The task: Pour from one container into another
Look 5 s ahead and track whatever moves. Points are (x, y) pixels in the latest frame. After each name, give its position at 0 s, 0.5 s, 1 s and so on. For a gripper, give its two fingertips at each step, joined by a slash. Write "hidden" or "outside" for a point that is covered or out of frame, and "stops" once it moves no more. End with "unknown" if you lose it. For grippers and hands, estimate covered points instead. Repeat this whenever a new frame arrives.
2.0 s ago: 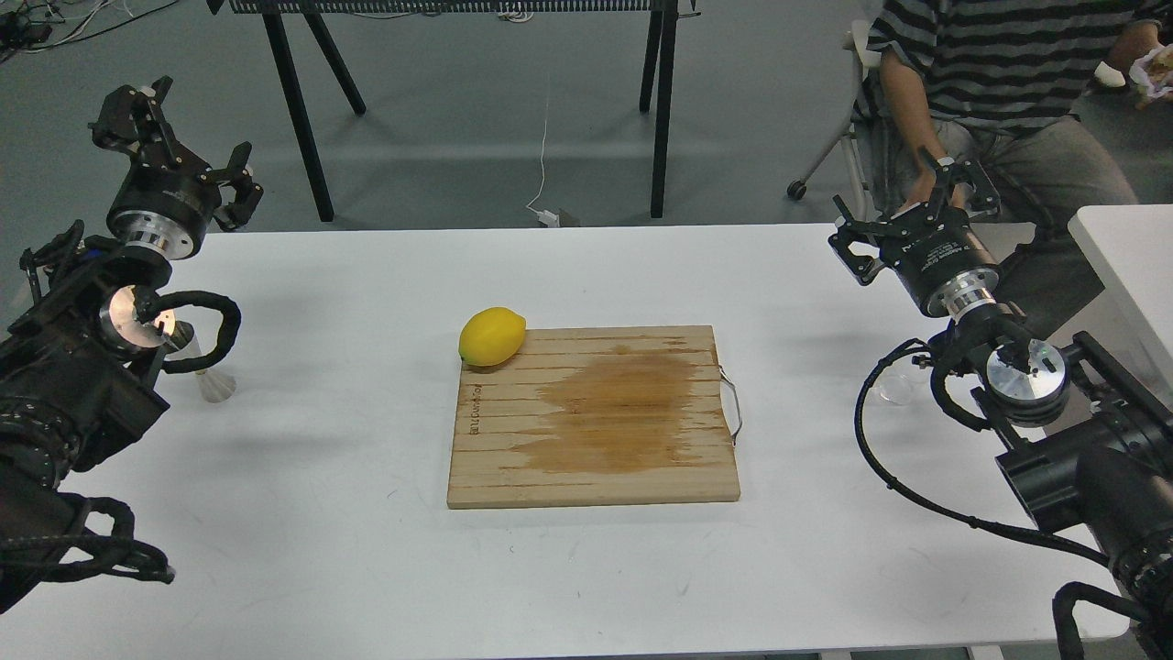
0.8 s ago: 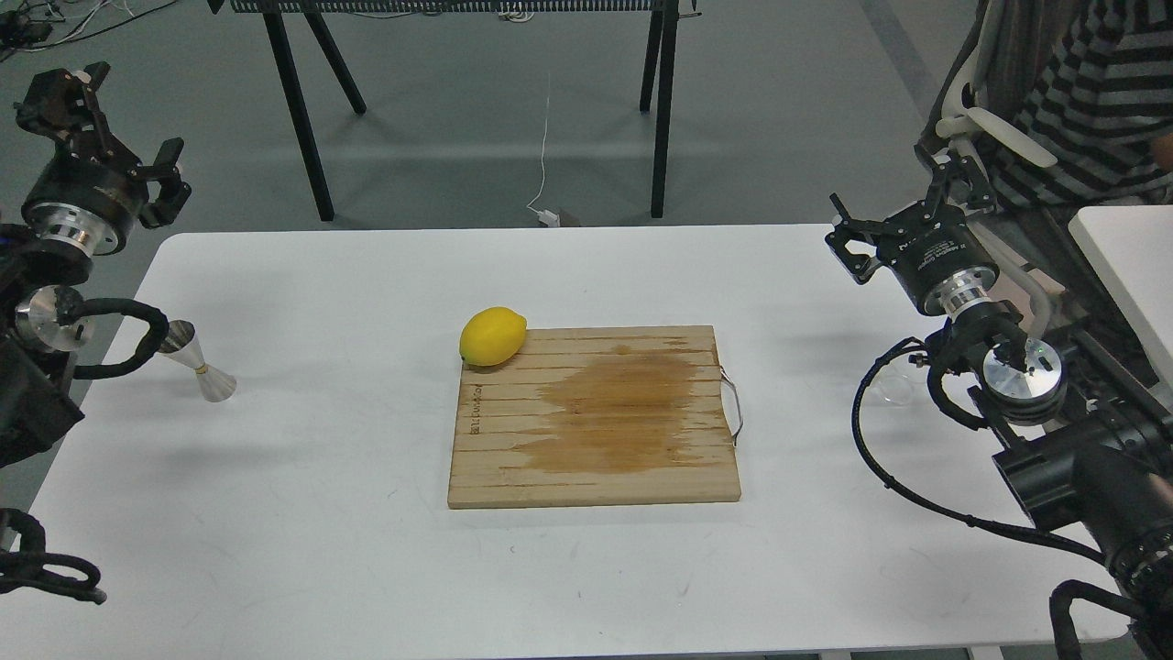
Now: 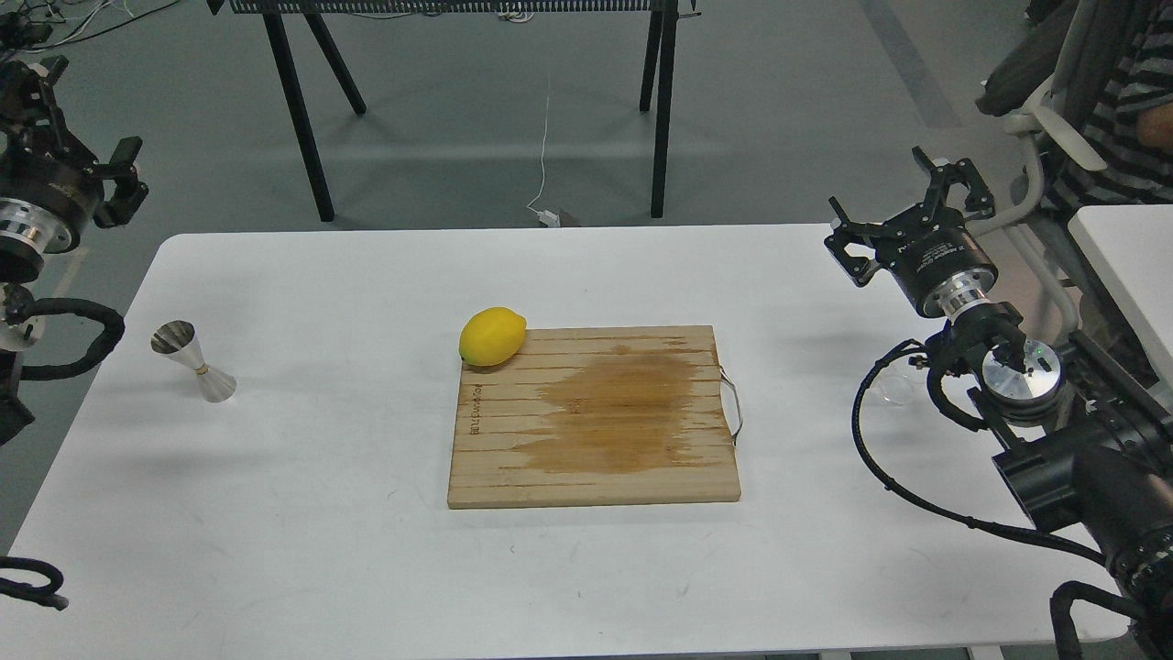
robot's left gripper: (56, 64)/(122, 138) outside/(78, 72) outside/(107, 73) (295, 104)/(293, 166) (256, 158)/(223, 193) (266, 279)/(213, 281) (259, 387)/(196, 382) (221, 367)/(153, 366) (233, 352)/(170, 355) (226, 349)/(189, 352) (212, 352)/(212, 352)

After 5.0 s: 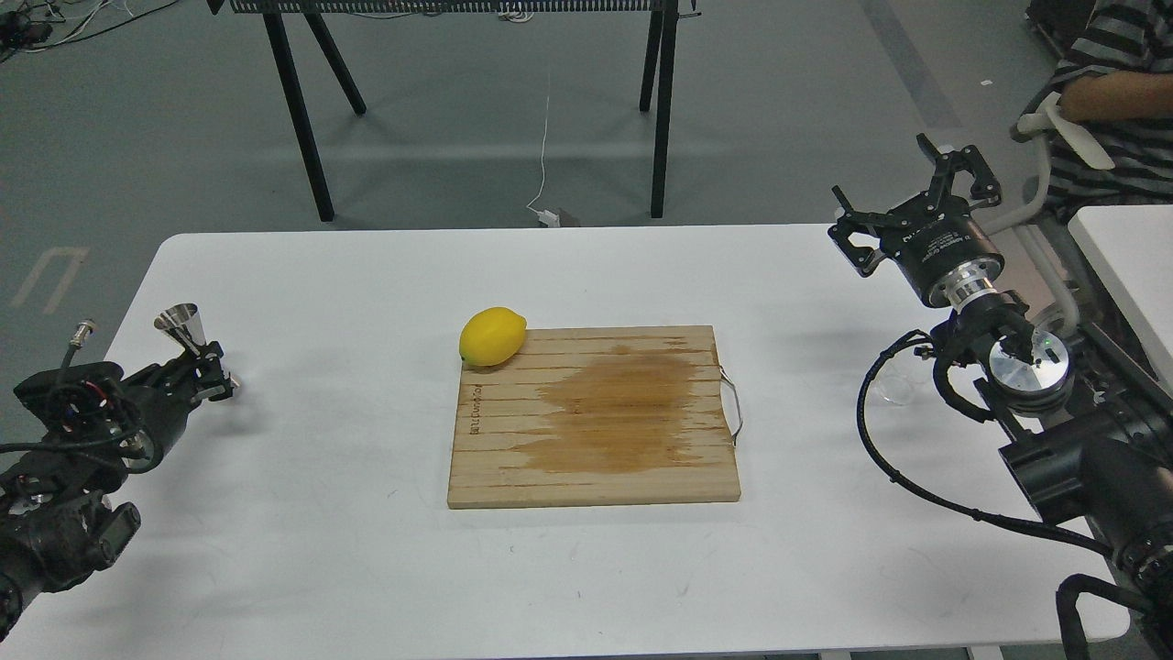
steel jigger: (198, 350) (273, 265) (362, 192) (523, 260) (647, 316) (640, 337) (607, 359) (618, 386) (619, 395) stops
robot's left gripper: (211, 351)/(211, 351) (224, 278)/(224, 278) (394, 197)/(394, 197) (607, 311)/(607, 311) (674, 335)/(674, 335) (622, 341)/(622, 341) (612, 362)/(612, 362) (629, 398)/(627, 395) (638, 413)/(620, 389) (641, 430)/(605, 380) (638, 432)/(601, 382)
robot's right gripper: (921, 139)/(842, 186) (933, 130)/(854, 178) (958, 114)/(876, 164) (996, 114)/(913, 166) (1016, 137)/(936, 192) stops

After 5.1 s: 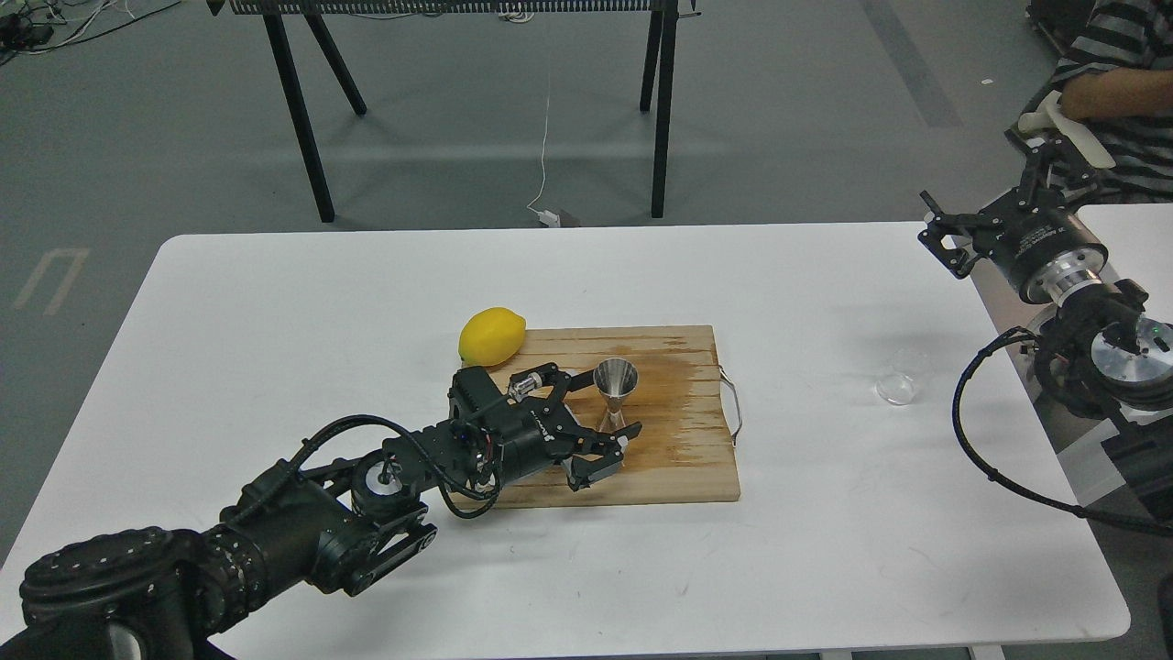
robot's left gripper: (639, 432)/(602, 382) (649, 437)/(612, 386) (605, 427)/(569, 378) (524, 417)/(487, 369) (346, 213)/(302, 219) (157, 95)/(193, 160) (174, 87)/(225, 156) (173, 79)/(225, 149) (170, 68)/(223, 139) (170, 64)/(224, 135) (169, 55)/(224, 127)
robot's right gripper: (1009, 135)/(930, 190) (1007, 135)/(929, 190) (1006, 135)/(928, 190) (1009, 134)/(930, 189) (1009, 132)/(929, 187) (1008, 113)/(927, 173) (1063, 121)/(978, 194) (1083, 264)/(993, 314) (1021, 344)/(936, 368) (1008, 395)/(927, 405) (978, 376)/(902, 383)

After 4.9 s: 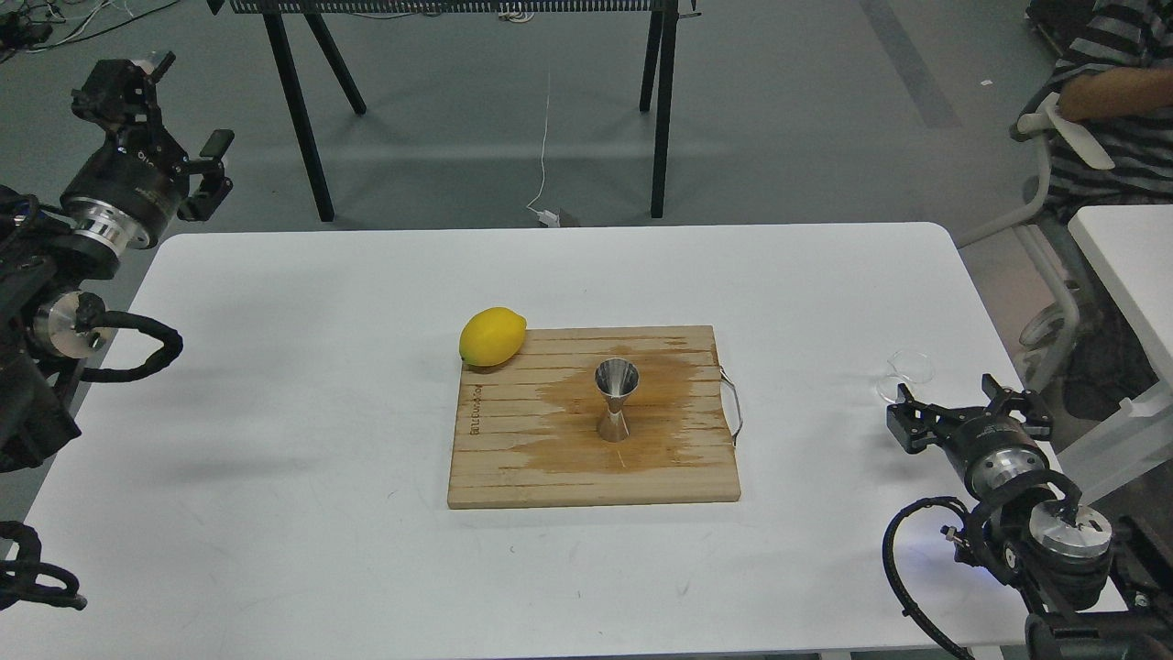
small clear glass cup: (904, 378) (904, 378) (904, 378) (893, 378) (882, 360) (830, 307) (746, 295) (703, 303) (668, 314) (646, 323) (625, 328)
robot's left gripper: (169, 57)/(224, 130) (169, 54)/(224, 126) (167, 54)/(222, 126) (166, 53)/(221, 126) (166, 51)/(220, 124) (164, 50)/(218, 123) (159, 47)/(215, 120) stops
robot's right gripper: (985, 378)/(907, 386) (958, 374)/(884, 381) (933, 377)/(869, 384) (902, 376)/(875, 380) (889, 357)/(871, 360) (838, 303)/(819, 310) (761, 283)/(744, 296) (673, 290)/(658, 307) (657, 301)/(643, 319) (661, 309)/(651, 329) (637, 308)/(631, 328)

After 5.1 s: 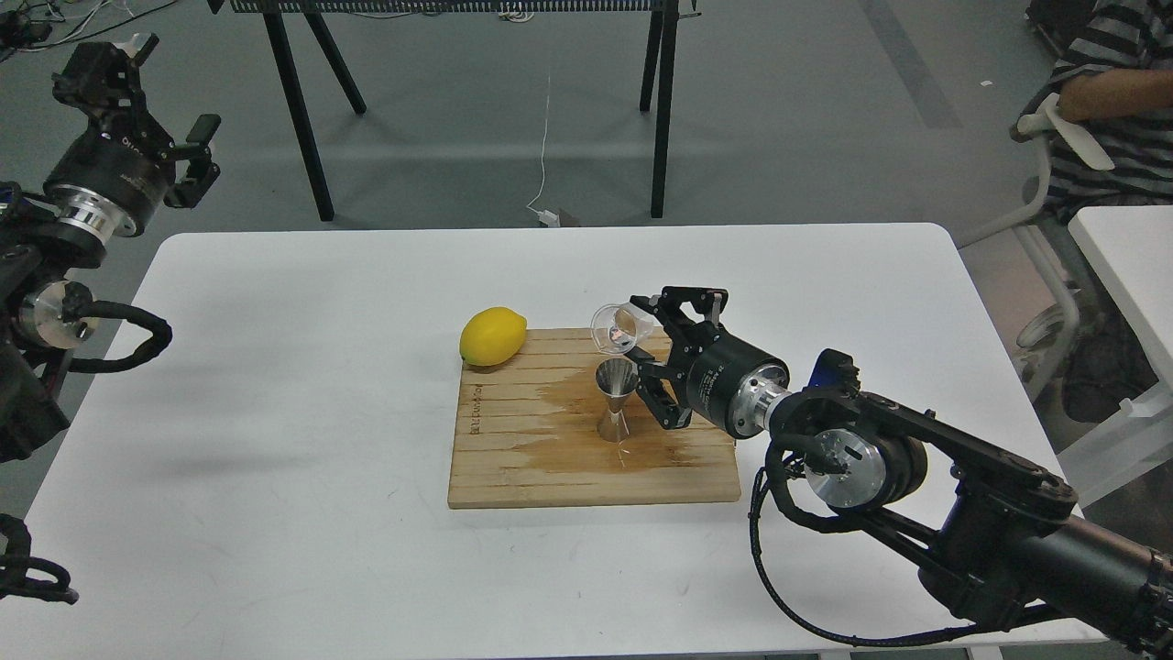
robot's left gripper: (153, 41)/(210, 115) (153, 36)/(210, 111) (152, 35)/(209, 109) (151, 34)/(208, 109) (152, 35)/(209, 109) (153, 35)/(210, 109) (151, 29)/(209, 104) (151, 25)/(209, 101) (150, 15)/(209, 92) stops

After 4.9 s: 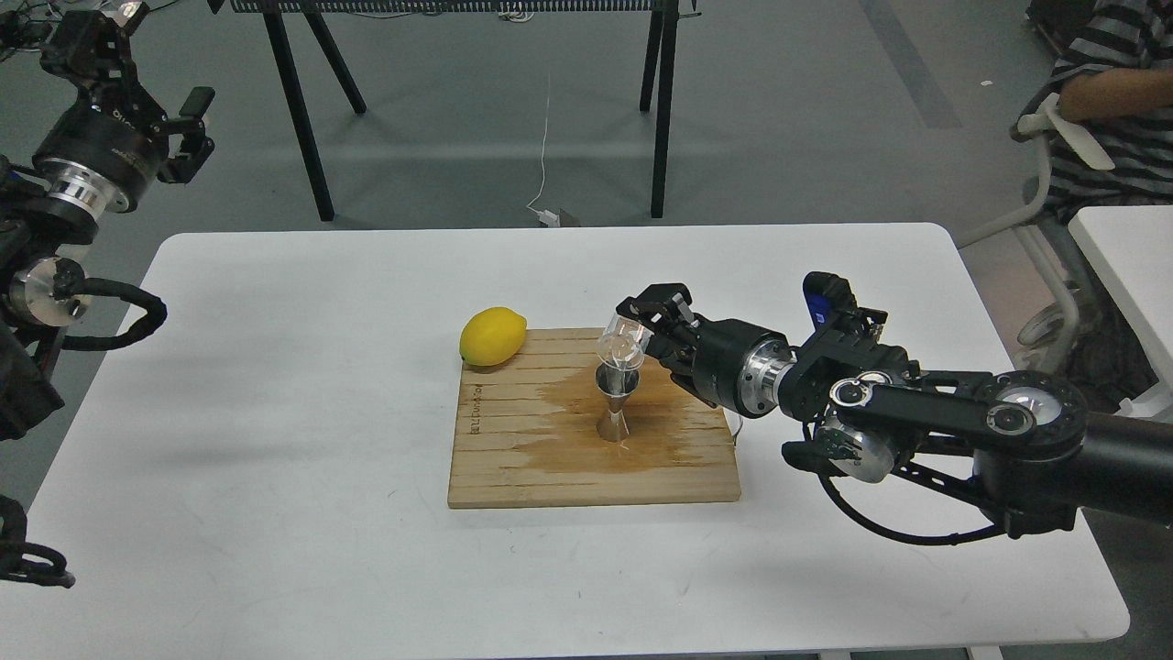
small clear glass cup: (623, 341) (621, 337) (619, 333) (618, 326) (619, 323) (620, 324) (627, 308) (674, 236) (876, 171) (906, 303) (905, 325)
robot's left gripper: (144, 9)/(204, 86) (143, 9)/(202, 86) (138, 8)/(199, 86) (138, 8)/(198, 85) (137, 5)/(197, 83) (136, 1)/(197, 80) outside/(196, 73) outside/(196, 60) stops
robot's right gripper: (627, 311)/(636, 327) (626, 309)/(636, 324) (618, 302)/(628, 317) (619, 295)/(630, 310) (619, 294)/(630, 309) (618, 294)/(630, 308) (628, 284)/(638, 300) (692, 183)/(684, 207) (921, 177)/(896, 188) (924, 327)/(902, 328) (910, 335)/(887, 336)

